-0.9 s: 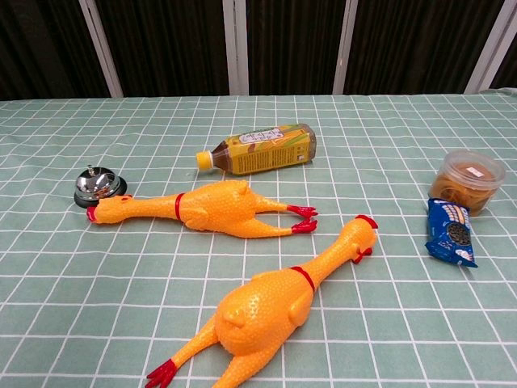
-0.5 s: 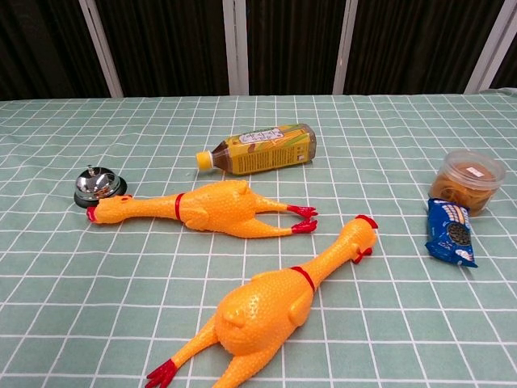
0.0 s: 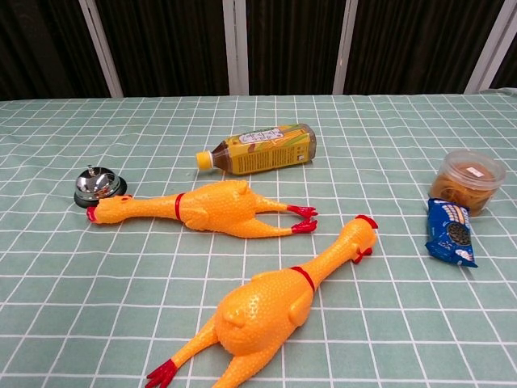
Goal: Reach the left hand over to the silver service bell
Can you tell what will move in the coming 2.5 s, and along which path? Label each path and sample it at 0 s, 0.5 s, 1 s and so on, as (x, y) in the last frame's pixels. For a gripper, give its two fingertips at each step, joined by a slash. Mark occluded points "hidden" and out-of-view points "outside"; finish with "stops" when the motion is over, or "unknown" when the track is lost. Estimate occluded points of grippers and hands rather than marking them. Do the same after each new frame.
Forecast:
gripper with orange fingertips: outside (34, 116)/(0, 164) (87, 142)/(47, 185) (102, 163)/(60, 207) (106, 129)/(70, 173) (26, 70)/(10, 120)

